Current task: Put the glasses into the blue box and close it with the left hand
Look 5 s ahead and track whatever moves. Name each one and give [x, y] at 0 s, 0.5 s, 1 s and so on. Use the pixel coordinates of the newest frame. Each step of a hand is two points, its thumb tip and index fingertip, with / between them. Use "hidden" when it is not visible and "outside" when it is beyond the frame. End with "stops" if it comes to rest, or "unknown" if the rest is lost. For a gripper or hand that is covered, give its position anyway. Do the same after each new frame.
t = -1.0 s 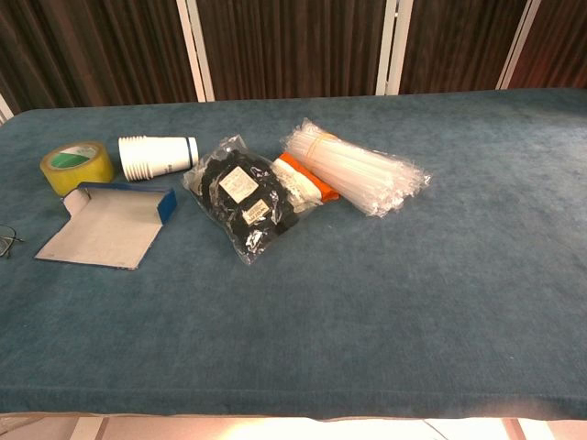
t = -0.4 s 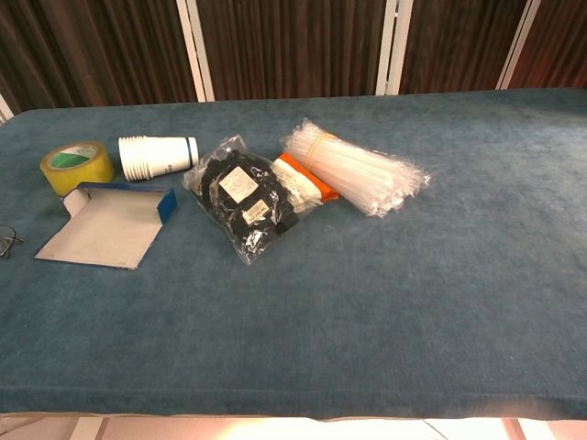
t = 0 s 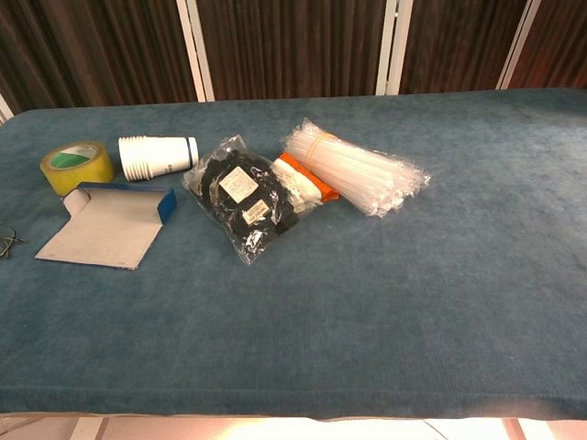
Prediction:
wire-frame glasses: [2, 241] [1, 242] [0, 241] [14, 219] [76, 198] [100, 204] [105, 206] stops
five-fingered robot hand: outside outside outside outside [83, 190]/[85, 186] [95, 199]/[98, 195] [99, 201]/[102, 196] [100, 193]/[103, 171] [88, 193]/[97, 136] [33, 248]/[71, 197] [32, 270]/[75, 223]

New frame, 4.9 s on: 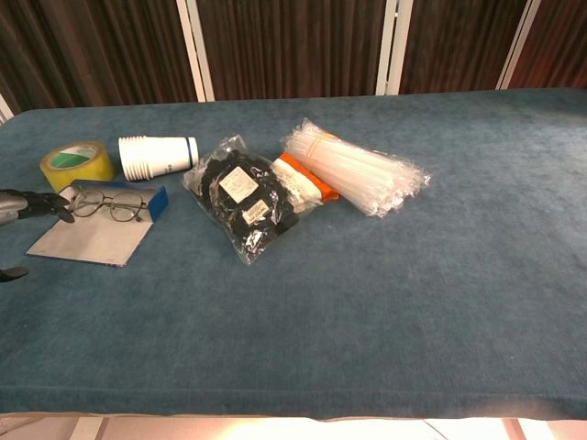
wire-frame glasses: [106, 206] [106, 206] [106, 206] [111, 204] [123, 200] [128, 197] [130, 207] [123, 233] [114, 239] [112, 243] hidden
blue cardboard box: [100, 220] [100, 220] [100, 219] [105, 217] [118, 208] [126, 203] [127, 210] [114, 228] [110, 236] [111, 240] [114, 241]
five-fingered robot hand: [28, 270]/[73, 222] [44, 270]/[82, 229] [51, 267]/[83, 232] [61, 258]/[88, 231] [80, 228]/[92, 220] [95, 207]/[98, 203] [94, 207]/[99, 201] [73, 205]/[79, 201] [79, 190]/[85, 202] [93, 182]/[97, 203] [127, 201]/[146, 184]

